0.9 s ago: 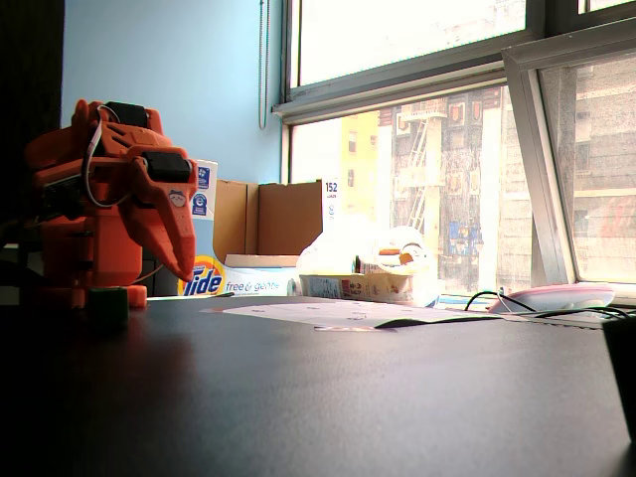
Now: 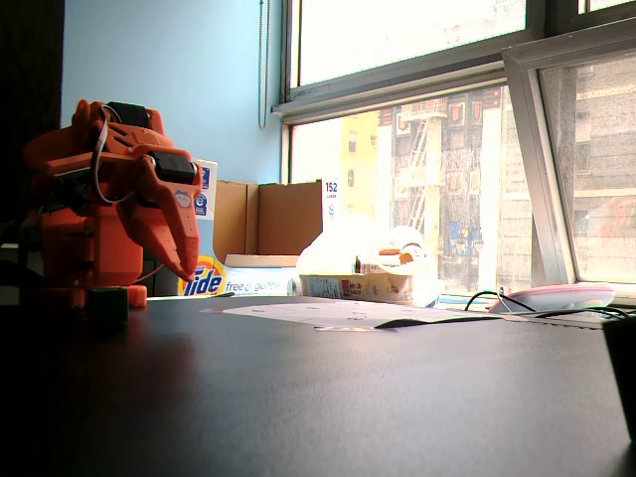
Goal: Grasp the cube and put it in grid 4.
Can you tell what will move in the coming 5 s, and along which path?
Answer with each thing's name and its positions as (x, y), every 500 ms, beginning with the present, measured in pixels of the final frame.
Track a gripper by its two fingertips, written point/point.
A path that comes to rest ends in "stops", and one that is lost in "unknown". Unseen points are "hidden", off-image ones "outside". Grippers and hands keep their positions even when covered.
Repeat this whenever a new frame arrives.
small green cube: (108, 306) (108, 306) (108, 306) (108, 306) (108, 306) (108, 306) (108, 306) (108, 306) (108, 306) (110, 303) (129, 263)
orange robot gripper: (189, 281)/(193, 276) (189, 281)/(193, 276) (189, 281)/(193, 276) (191, 283)/(197, 271) (165, 302)/(181, 290) (152, 279)/(167, 268) (130, 276)/(144, 265) (111, 287)/(119, 286) (104, 288)/(106, 289) (105, 307)/(107, 313) (120, 271)/(127, 273)

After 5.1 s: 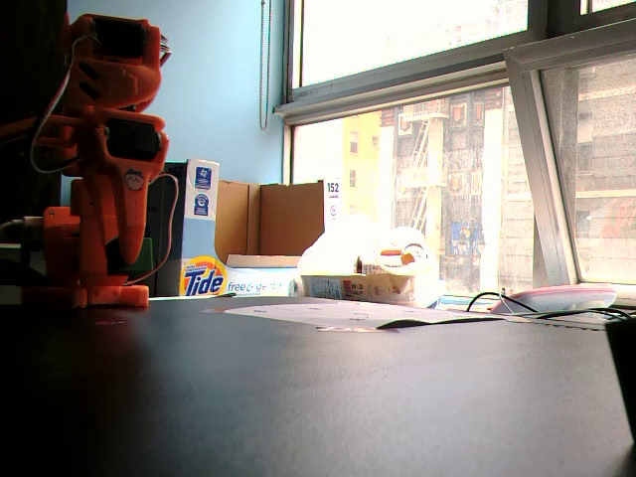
small green cube: (132, 254) (257, 190) (345, 190) (387, 235) (400, 264) (401, 288) (401, 298) stops
orange robot gripper: (123, 264)/(131, 265) (240, 203)/(271, 193) (330, 202)/(364, 193) (373, 246)/(404, 240) (387, 274)/(416, 269) (387, 296)/(419, 292) (378, 284)/(418, 277) (343, 201)/(391, 174) (308, 118)/(364, 71) (217, 223)/(259, 186) (178, 295)/(203, 272)

